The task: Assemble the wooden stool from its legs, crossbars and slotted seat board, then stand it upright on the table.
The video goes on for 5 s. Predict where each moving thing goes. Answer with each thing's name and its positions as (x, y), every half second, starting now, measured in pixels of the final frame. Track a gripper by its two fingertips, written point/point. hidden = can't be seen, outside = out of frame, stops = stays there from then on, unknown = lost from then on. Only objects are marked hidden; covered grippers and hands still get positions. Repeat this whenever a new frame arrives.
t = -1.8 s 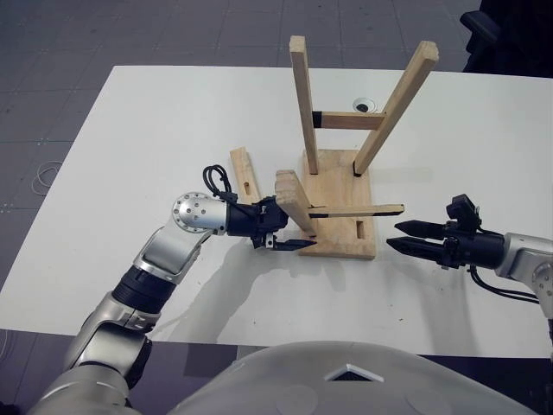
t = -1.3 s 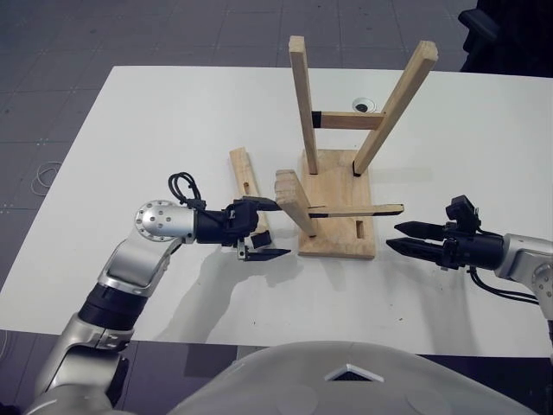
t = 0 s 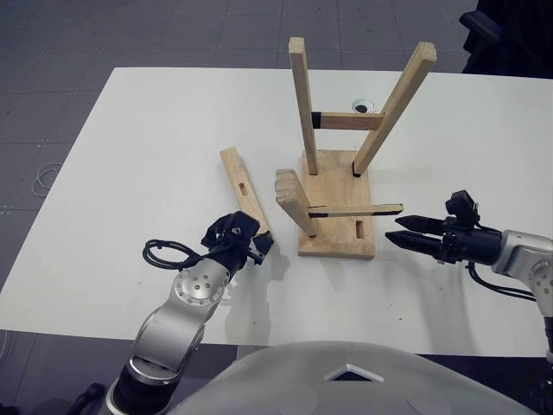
wooden stool leg with slot: (246, 195) (262, 186) (268, 187) (265, 187) (258, 185) (252, 182) (206, 131) (193, 8) (262, 4) (308, 17) (326, 21)
left gripper: (248, 227)/(272, 239) (222, 217)/(250, 226) (208, 188)/(245, 197) (217, 209)/(250, 225) (219, 209)/(245, 222) (221, 210)/(241, 219) (183, 160)/(206, 167) (170, 15)/(204, 27) (245, 2)/(276, 12) (269, 42)/(290, 53) (286, 50)/(305, 63)
right gripper: (395, 220)/(385, 234) (395, 219)/(385, 233) (395, 215)/(384, 229) (393, 212)/(383, 226) (394, 211)/(383, 226) (395, 211)/(383, 225) (410, 183)/(400, 193) (444, 67)/(438, 68) (373, 0)/(380, 0) (337, 12)/(376, 0) (331, 54)/(363, 24)

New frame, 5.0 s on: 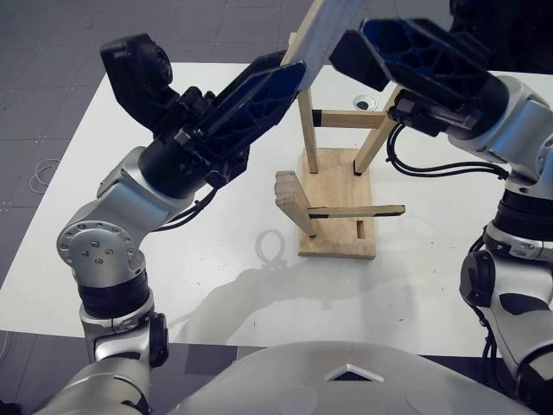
wooden stool leg with slot: (326, 21) (327, 21) (338, 24) (343, 23) (342, 22) (334, 12) (330, 10) (313, 8) (367, 19) (402, 63) (428, 114)
left gripper: (286, 50)/(305, 63) (286, 54)/(304, 67) (290, 62)/(308, 76) (294, 64)/(313, 78) (293, 62)/(313, 75) (299, 15)/(323, 31) (292, 1)/(321, 24) (274, 0)/(304, 23) (220, 0)/(250, 9) (222, 66)/(248, 78) (240, 149)/(261, 168)
right gripper: (331, 54)/(363, 24) (341, 39)/(381, 6) (359, 26)/(410, 0) (362, 29)/(382, 0) (365, 23)/(378, 0) (381, 4)/(394, 0) (385, 0)/(397, 0) (381, 0)/(392, 0) (404, 0)/(402, 0) (409, 54)/(403, 60) (408, 122)/(402, 134)

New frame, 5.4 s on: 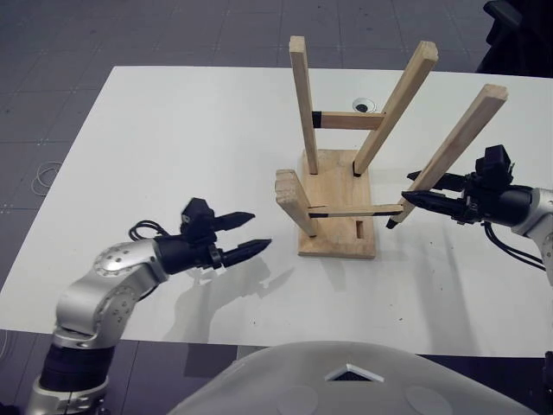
wooden stool leg with slot: (448, 155) (441, 148) (438, 144) (441, 138) (438, 170) (441, 171) (444, 176) (424, 177) (408, 177) (399, 183) (403, 188)
partly assembled wooden stool: (339, 169) (339, 169) (340, 166) (340, 166) (340, 166) (340, 165) (333, 153) (332, 150) (331, 150) stops
left gripper: (255, 215)/(271, 240) (279, 226)/(296, 252) (295, 232)/(311, 259) (300, 237)/(317, 265) (300, 235)/(317, 263) (292, 227)/(310, 253) (267, 207)/(290, 229) stops
right gripper: (407, 176)/(401, 194) (398, 171)/(393, 188) (396, 167)/(391, 184) (397, 163)/(391, 179) (402, 188)/(395, 206) (401, 187)/(396, 208) (397, 187)/(390, 209) (379, 185)/(369, 206) (365, 182)/(356, 203) (360, 186)/(348, 208) (359, 186)/(350, 208)

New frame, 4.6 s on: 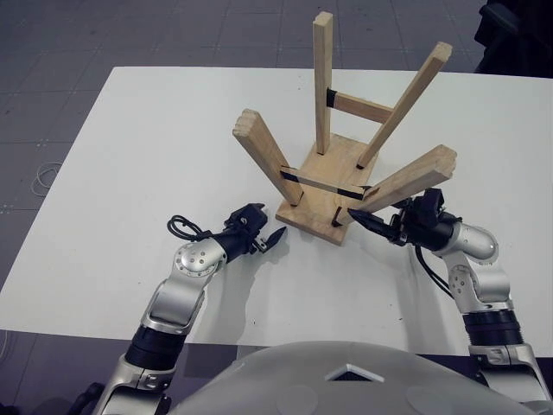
wooden stool leg with slot: (397, 185) (404, 188) (404, 187) (399, 179) (393, 172) (398, 160) (399, 160) (402, 158) (403, 141) (401, 150) (400, 149)
partly assembled wooden stool: (331, 150) (328, 146) (332, 151) (330, 150) (327, 148) (329, 141) (330, 141) (334, 138) (338, 125) (342, 129) (342, 129)
left gripper: (265, 205)/(287, 227) (265, 206)/(287, 227) (268, 207)/(289, 229) (254, 196)/(276, 217) (239, 184)/(264, 206) (236, 135)/(263, 160) (246, 153)/(258, 156) (262, 132)/(273, 138) (270, 105)/(280, 112) (164, 57)/(174, 60) (297, 51)/(304, 55)
right gripper: (359, 188)/(347, 209) (359, 186)/(351, 207) (365, 188)/(353, 212) (366, 185)/(353, 210) (367, 182)/(352, 207) (372, 171)/(358, 196) (372, 171)/(359, 196) (375, 170)/(362, 195) (378, 156)/(365, 180) (377, 162)/(362, 186) (376, 163)/(361, 186)

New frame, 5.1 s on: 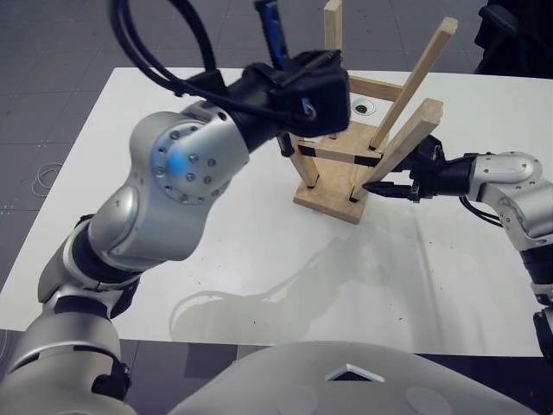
left gripper: (335, 52)/(341, 56) (368, 125)/(373, 131) (378, 101)/(382, 107) (381, 52)/(384, 57) (373, 63)/(376, 68) (358, 116)/(361, 120) (334, 99)/(337, 103) (352, 72)/(355, 76) (334, 184)/(336, 188) (355, 168)/(358, 172) (376, 152)/(379, 156)

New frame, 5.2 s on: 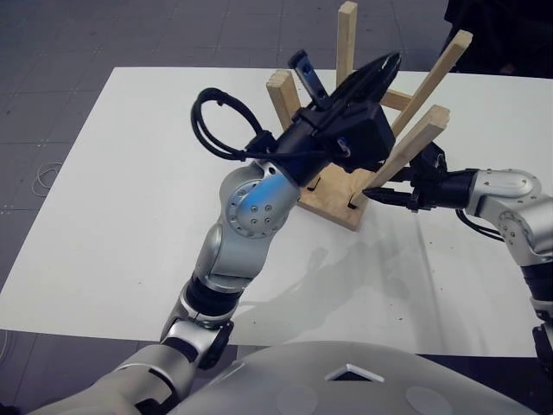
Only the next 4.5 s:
wooden stool leg with slot: (402, 156) (399, 169) (395, 163) (395, 159) (396, 155) (392, 155) (383, 155) (380, 155) stops
partly assembled wooden stool: (349, 133) (345, 137) (339, 135) (343, 130) (345, 126) (344, 123) (341, 121) (340, 120) stops
left gripper: (397, 52)/(401, 56) (379, 37)/(384, 41) (381, 40)/(385, 44) (374, 41)/(378, 46) (364, 54)/(368, 58) (348, 100)/(351, 104) (347, 103)/(350, 108) (346, 106)/(350, 110) (345, 113)/(348, 118) (343, 129)/(346, 133)
right gripper: (377, 169)/(362, 191) (374, 179)/(359, 201) (371, 174)/(358, 198) (371, 184)/(359, 206) (374, 191)/(362, 211) (389, 174)/(373, 198) (392, 148)/(375, 172) (384, 146)/(367, 169) (380, 142)/(362, 160) (378, 141)/(361, 157)

